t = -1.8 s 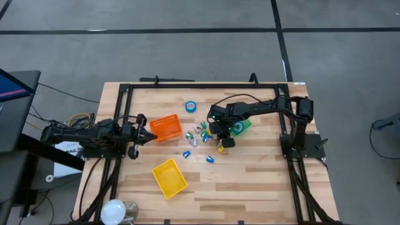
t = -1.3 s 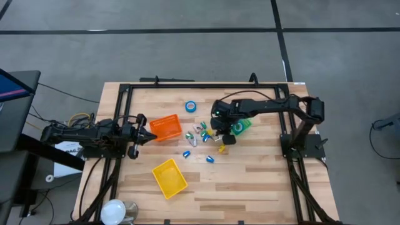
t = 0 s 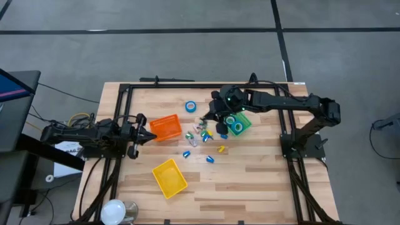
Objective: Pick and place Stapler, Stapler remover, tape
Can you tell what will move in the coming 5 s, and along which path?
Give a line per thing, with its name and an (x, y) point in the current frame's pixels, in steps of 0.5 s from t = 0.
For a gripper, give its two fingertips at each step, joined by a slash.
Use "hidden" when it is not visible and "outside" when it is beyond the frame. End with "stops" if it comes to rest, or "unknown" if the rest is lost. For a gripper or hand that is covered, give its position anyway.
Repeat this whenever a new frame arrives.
metal staple remover: (203, 122) (188, 117) (181, 117) (182, 118) (186, 123) (189, 128) (191, 131) (192, 127) (190, 123) (188, 120) (187, 116)
robot's left gripper: (157, 137)/(157, 137) (157, 137)/(157, 137) (157, 137)/(157, 137) (157, 137)/(157, 137) (157, 137)/(157, 137) (157, 137)/(157, 137) (157, 137)/(157, 137) (156, 136)/(156, 137) (153, 129)/(153, 130) (165, 123)/(164, 129) (176, 120)/(175, 128)
robot's right gripper: (203, 118)/(203, 118) (188, 113)/(188, 113) (181, 113)/(181, 113) (182, 115)/(182, 115) (187, 118)/(187, 118) (190, 128)/(190, 128) (192, 125)/(192, 125) (192, 120)/(192, 120) (191, 116)/(191, 116) (188, 115)/(188, 115) (187, 110)/(187, 110)

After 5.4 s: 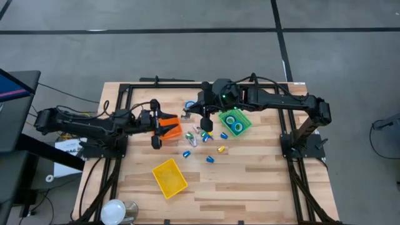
metal staple remover: (186, 115) (184, 114) (183, 114) (183, 114) (183, 114) (183, 115) (183, 115) (183, 115) (180, 114) (174, 117) (169, 123)
robot's left gripper: (178, 116)/(178, 123) (177, 116)/(178, 122) (177, 116)/(178, 122) (177, 116)/(178, 122) (177, 117)/(178, 120) (177, 118)/(178, 119) (178, 119)/(178, 119) (178, 118)/(178, 118) (178, 118)/(178, 118) (169, 121)/(169, 121) (167, 127)/(167, 127)

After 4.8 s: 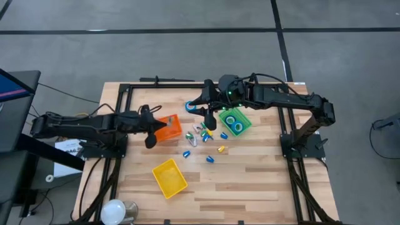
robot's left gripper: (166, 125)/(166, 125) (167, 127)/(167, 127) (167, 124)/(168, 128) (172, 123)/(173, 126) (172, 123)/(173, 127) (173, 123)/(173, 127) stops
robot's right gripper: (189, 111)/(189, 105) (189, 111)/(189, 105) (189, 111)/(189, 106) (194, 116)/(194, 110) (206, 109)/(207, 103) (220, 107)/(220, 101) (229, 108)/(229, 102) (233, 111)/(233, 105) (231, 105)/(232, 100) (227, 94)/(228, 90) (225, 77)/(228, 73)

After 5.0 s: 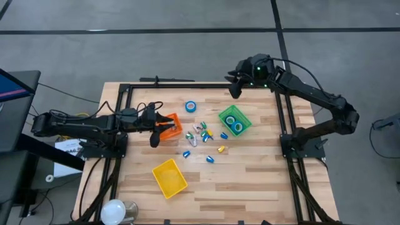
robot's left gripper: (174, 120)/(175, 124) (174, 118)/(175, 122) (181, 116)/(183, 125) (185, 108)/(187, 119) (180, 98)/(184, 107) (188, 99)/(190, 108) (189, 97)/(191, 105) (190, 102)/(191, 110) (189, 107)/(190, 115) stops
robot's right gripper: (225, 77)/(228, 73) (228, 75)/(231, 71) (224, 83)/(226, 79) (226, 87)/(228, 83) (227, 89)/(230, 85) (225, 96)/(227, 92) stops

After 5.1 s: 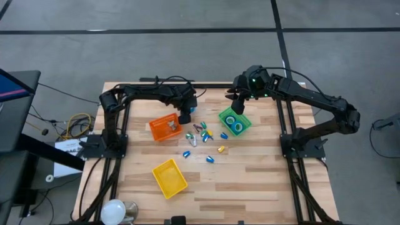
blue tape roll: (189, 107) (191, 100) (193, 93) (197, 85) (201, 76) (205, 74) (204, 74) (205, 75) (207, 80) stops
robot's left gripper: (190, 110)/(190, 113) (190, 110)/(190, 112) (193, 98)/(193, 100) (196, 88)/(196, 90) (202, 75)/(203, 77) (203, 78)/(202, 80) (202, 78)/(202, 80) (203, 80)/(203, 82) (204, 84)/(204, 86) stops
robot's right gripper: (225, 96)/(227, 92) (225, 96)/(227, 92) (224, 95)/(226, 91) (219, 88)/(220, 84) (216, 78)/(217, 74) (215, 74)/(219, 65) (213, 76)/(217, 65) (208, 77)/(212, 66) (206, 79)/(210, 67) (207, 78)/(209, 69) (207, 76)/(208, 72)

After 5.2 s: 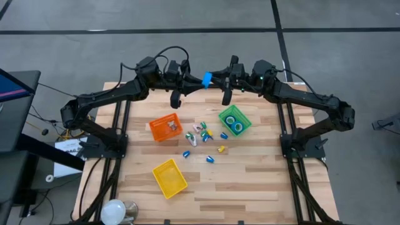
blue tape roll: (207, 80) (208, 79) (207, 79) (207, 82) (211, 93) (221, 104) (226, 112) (229, 118) stops
robot's left gripper: (205, 84)/(204, 86) (205, 83)/(204, 88) (205, 80)/(203, 89) (193, 72)/(192, 81) (189, 69)/(188, 77) (189, 69)/(188, 77) (189, 69)/(188, 77) (189, 69)/(188, 77) (189, 69)/(188, 77) (189, 69)/(188, 77) (192, 73)/(191, 81)
robot's right gripper: (207, 76)/(208, 73) (208, 75)/(208, 74) (207, 75)/(208, 74) (208, 77)/(208, 75) (212, 89)/(212, 88) (222, 99)/(222, 98) (228, 112)/(228, 111) (231, 115)/(231, 114) (233, 115)/(234, 113) (232, 116)/(234, 111) (229, 105)/(231, 100)

